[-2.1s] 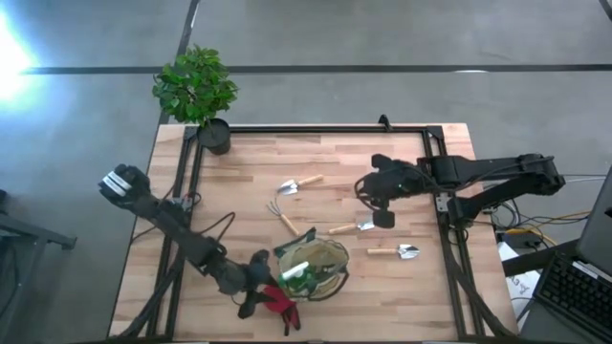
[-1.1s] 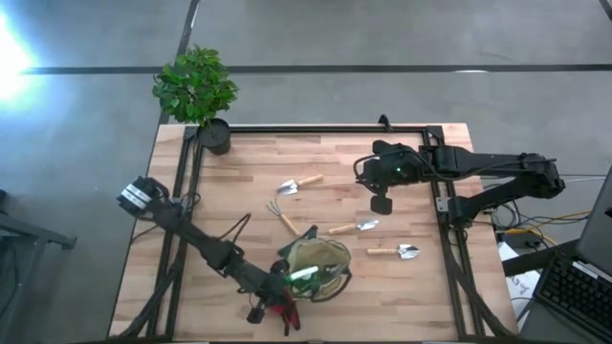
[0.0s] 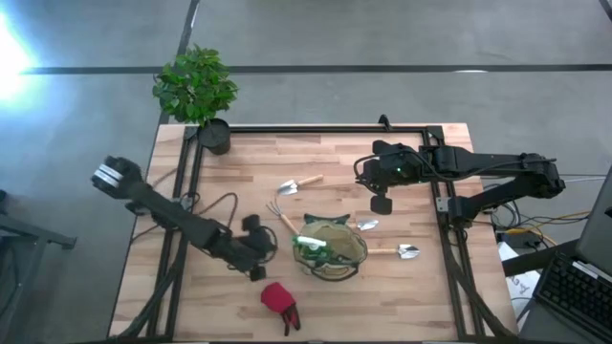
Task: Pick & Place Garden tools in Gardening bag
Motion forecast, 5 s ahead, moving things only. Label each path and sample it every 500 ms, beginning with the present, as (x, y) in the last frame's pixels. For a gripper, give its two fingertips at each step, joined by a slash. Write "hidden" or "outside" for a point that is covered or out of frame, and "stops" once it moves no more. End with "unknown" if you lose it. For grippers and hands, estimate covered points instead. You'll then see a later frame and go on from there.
red and black gloves: (281, 306) (281, 306) (281, 306) (281, 305) (275, 301) (275, 262) (285, 220) (291, 191) (302, 180) (323, 176) (333, 175)
robot's left gripper: (277, 247)/(277, 247) (261, 268)/(261, 270) (273, 281)/(269, 299) (274, 280)/(268, 298) (262, 286)/(261, 288) (259, 249)/(259, 250) (272, 212)/(273, 214) (280, 187)/(280, 189) (290, 179)/(291, 180) (312, 173)/(312, 175) (323, 173)/(323, 175)
robot's right gripper: (356, 182)/(356, 180) (356, 182)/(357, 181) (356, 182)/(356, 180) (356, 182)/(356, 180) (356, 182)/(356, 180) (357, 182)/(357, 180) (350, 179)/(350, 178) (332, 180)/(332, 178) (329, 178)/(330, 173) (328, 183)/(330, 167) (328, 183)/(331, 164)

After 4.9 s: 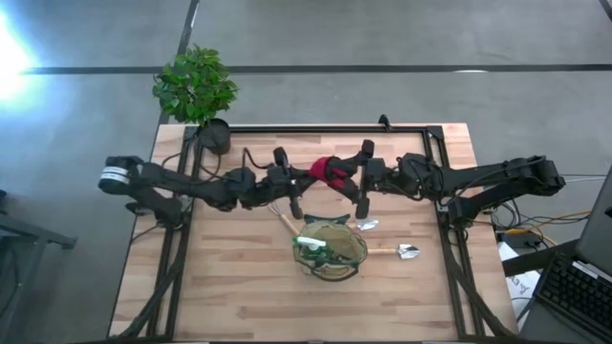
red and black gloves: (333, 175) (334, 175) (334, 176) (341, 174) (353, 187) (356, 218) (347, 241) (343, 246) stops
robot's left gripper: (322, 173)/(322, 175) (323, 175)/(324, 177) (323, 174)/(325, 180) (320, 166)/(325, 183) (305, 162)/(310, 179) (301, 161)/(307, 179) (301, 165)/(307, 182) stops
robot's right gripper: (328, 183)/(331, 164) (329, 177)/(330, 168) (330, 174)/(330, 172) (331, 174)/(331, 173) (353, 177)/(353, 176) (349, 223)/(349, 222) (344, 244)/(344, 242) (338, 249)/(338, 248) (342, 253)/(342, 246) (348, 256)/(347, 241) (354, 252)/(352, 236)

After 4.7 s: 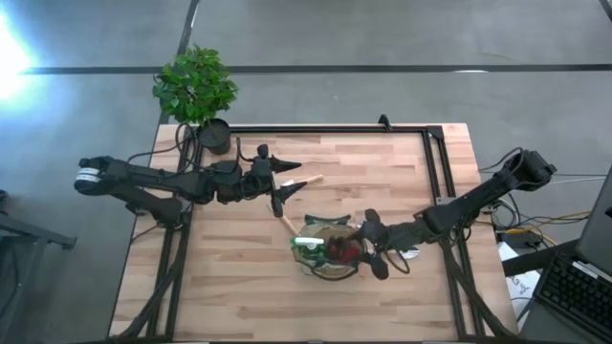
wooden-handled trowel: (394, 251) (394, 251) (394, 251) (394, 251) (394, 251) hidden hidden (398, 255) (403, 251) (382, 247) (377, 246)
robot's right gripper: (347, 257)/(346, 240) (369, 246)/(368, 231) (396, 251)/(398, 239) (394, 257)/(397, 246) (384, 260)/(385, 249) (374, 257)/(375, 248) (372, 259)/(372, 250) (373, 256)/(373, 254) (380, 246)/(380, 244) (369, 244)/(369, 241) (369, 238)/(369, 235)

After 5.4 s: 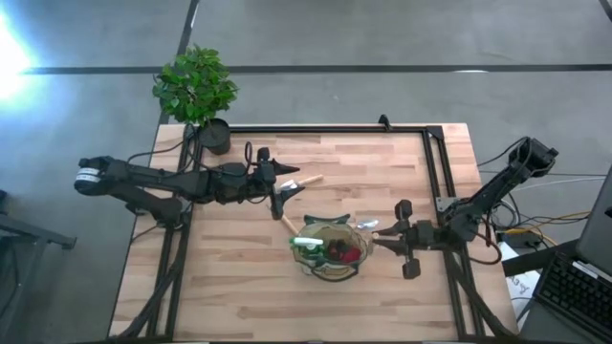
wooden-handled trowel: (373, 245) (369, 245) (362, 245) (357, 249) (359, 248) (361, 246) (364, 244) stops
robot's left gripper: (300, 169)/(305, 187) (300, 168)/(305, 186) (300, 168)/(305, 186) (300, 168)/(305, 186) (300, 168)/(305, 185) (300, 168)/(305, 185) (299, 168)/(304, 186) (281, 187)/(283, 203) (274, 174)/(276, 187) (295, 158)/(298, 167) (313, 166)/(315, 175)
robot's right gripper: (373, 238)/(373, 235) (373, 239)/(373, 236) (360, 242)/(360, 240) (356, 249)/(355, 247) (350, 253)/(350, 251) (352, 255)/(352, 244) (365, 244)/(364, 228) (382, 229)/(380, 215) (383, 224)/(382, 210) (385, 212)/(386, 199) (395, 180)/(401, 169)

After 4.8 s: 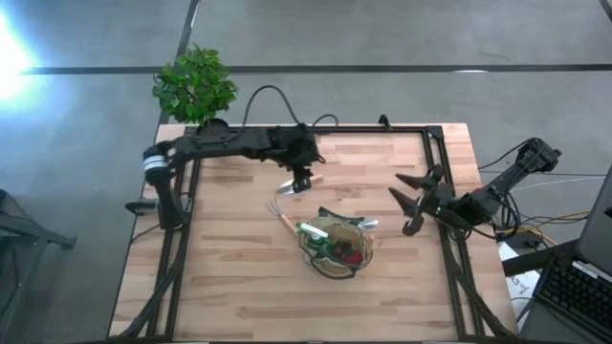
robot's left gripper: (309, 164)/(311, 174) (313, 171)/(315, 179) (316, 177)/(317, 185) (316, 180)/(319, 188) (314, 181)/(314, 181) (315, 166)/(315, 168) (306, 155)/(312, 164) (306, 160)/(312, 170) (306, 165)/(312, 174) (306, 169)/(309, 175) (310, 165)/(311, 168)
robot's right gripper: (390, 188)/(395, 176) (403, 169)/(411, 159) (413, 160)/(421, 150) (412, 160)/(421, 150) (410, 162)/(418, 152) (406, 166)/(414, 156) (410, 162)/(418, 152) stops

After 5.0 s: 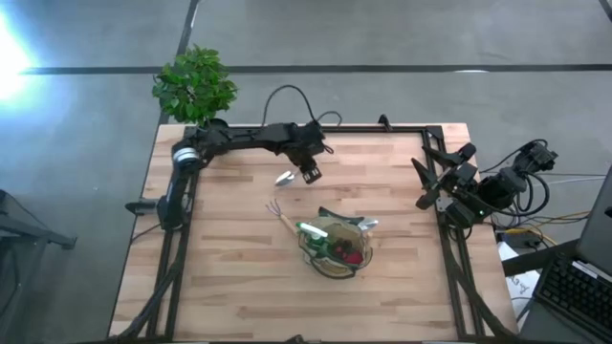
wooden-handled trowel: (296, 172) (297, 174) (288, 189) (283, 219) (300, 230) (307, 230) (308, 235) (310, 239) (307, 243) stops
robot's left gripper: (310, 165)/(311, 168) (319, 148)/(319, 151) (293, 175)/(291, 179) (279, 222)/(277, 227) (312, 224)/(313, 229) (305, 221)/(306, 225) (311, 227)/(312, 232) (314, 233)/(315, 237) (308, 235)/(309, 240) (310, 238)/(311, 242) (312, 239)/(313, 243)

